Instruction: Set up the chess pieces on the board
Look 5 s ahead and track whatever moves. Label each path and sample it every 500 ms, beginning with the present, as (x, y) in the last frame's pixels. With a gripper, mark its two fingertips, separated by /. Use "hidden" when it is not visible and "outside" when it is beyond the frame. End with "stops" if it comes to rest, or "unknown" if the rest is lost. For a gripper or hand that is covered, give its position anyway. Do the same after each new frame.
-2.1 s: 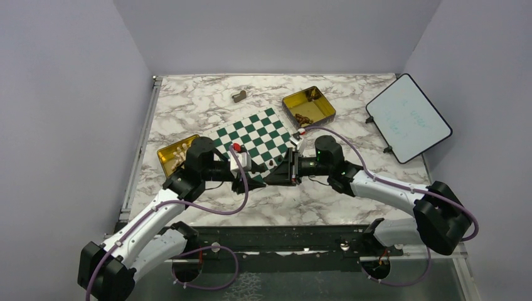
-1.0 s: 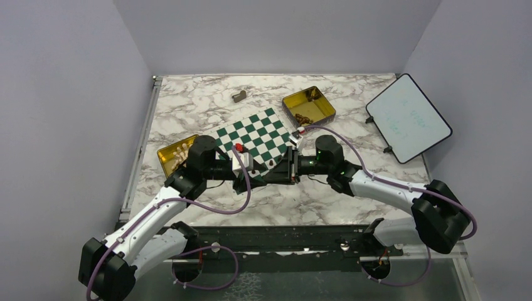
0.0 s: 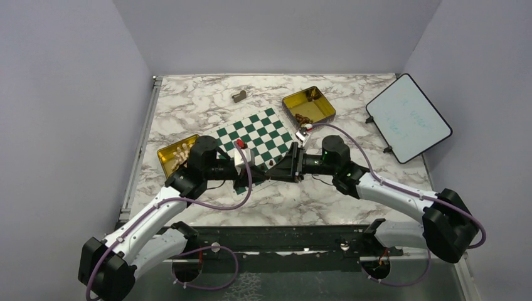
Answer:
robot's left gripper: (266, 175)/(266, 177) (252, 158)/(254, 160) (234, 154)/(236, 154) (235, 167)/(237, 167) (235, 178)/(237, 178) (233, 182)/(235, 182) (236, 186)/(238, 186) stops
robot's right gripper: (267, 173)/(270, 177) (271, 173)/(278, 176) (277, 173)/(290, 176) (279, 173)/(294, 173) (281, 174)/(297, 173) (281, 174)/(298, 173) (281, 173)/(298, 172) (282, 172)/(298, 171) stops

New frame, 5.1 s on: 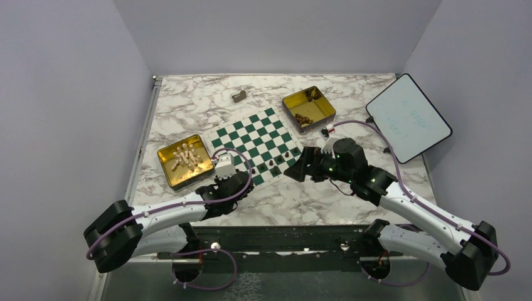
robot's left gripper: (236, 187)/(243, 186) (232, 186)/(239, 184) (232, 183)/(239, 181) (235, 182)/(239, 182) (236, 183)/(240, 182) (237, 183)/(239, 183) (238, 183)/(240, 183) (240, 183)/(242, 182) (239, 184)/(241, 184) (238, 180)/(246, 178) (240, 157)/(259, 156)
robot's right gripper: (285, 171)/(302, 170) (285, 171)/(302, 170) (285, 172)/(302, 171) (284, 172)/(302, 171) (284, 172)/(302, 171) (284, 172)/(302, 171) (284, 172)/(302, 171) (284, 172)/(302, 171) (285, 172)/(302, 171) (285, 173)/(302, 172) (283, 150)/(304, 150)

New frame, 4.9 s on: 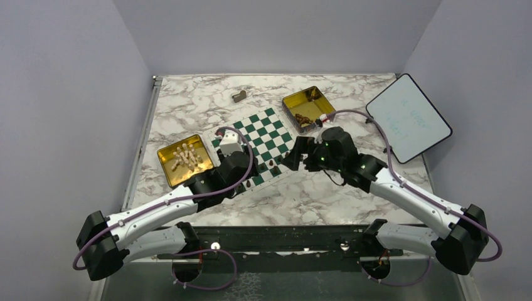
robot's left gripper: (241, 161)/(256, 159) (237, 144)/(259, 145) (247, 139)/(267, 143) (241, 144)/(261, 150) (229, 143)/(251, 150) (227, 143)/(249, 151) stops
robot's right gripper: (283, 160)/(303, 160) (292, 124)/(316, 124) (302, 109)/(321, 105) (304, 98)/(313, 94) (306, 99)/(313, 94) (307, 100)/(313, 95) (308, 99)/(314, 95) (309, 98)/(312, 96) (311, 98)/(312, 97) (309, 87)/(313, 84) (303, 93)/(310, 90)

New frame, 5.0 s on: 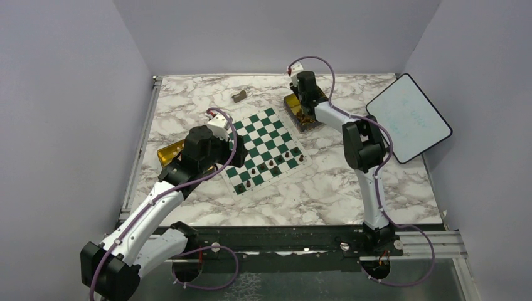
dark chess piece: (303, 120) hidden hidden hidden hidden hidden hidden hidden hidden hidden (314, 139)
robot's right gripper: (303, 93)/(310, 90) (304, 100)/(312, 95) (307, 99)/(314, 93) (308, 99)/(314, 94) (309, 98)/(313, 95) (310, 97)/(312, 95) (311, 98)/(313, 96) (315, 98)/(317, 97) (316, 90)/(317, 90) (316, 98)/(317, 98) (320, 139)/(321, 138)

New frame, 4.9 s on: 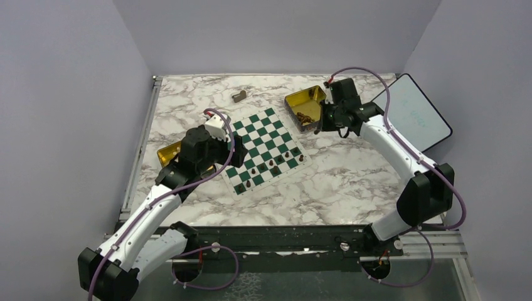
dark chess piece: (317, 131) (308, 159) (292, 163) (286, 166) stops
robot's left gripper: (224, 142)/(247, 150) (222, 142)/(246, 149) (209, 137)/(234, 142) stops
robot's right gripper: (320, 128)/(320, 127) (310, 154)/(310, 154) (283, 162)/(283, 161) stops

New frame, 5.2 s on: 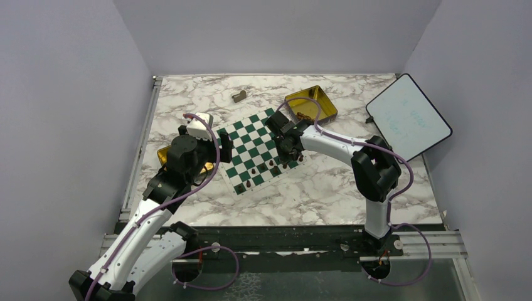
robot's right gripper: (284, 162)/(286, 162) (284, 162)/(286, 162) (284, 163)/(286, 162) (284, 163)/(286, 162) (284, 163)/(286, 162) (284, 163)/(286, 163) (282, 163)/(287, 162) (283, 151)/(291, 149) (310, 97)/(318, 97) (311, 92)/(315, 92) (309, 91)/(313, 91)

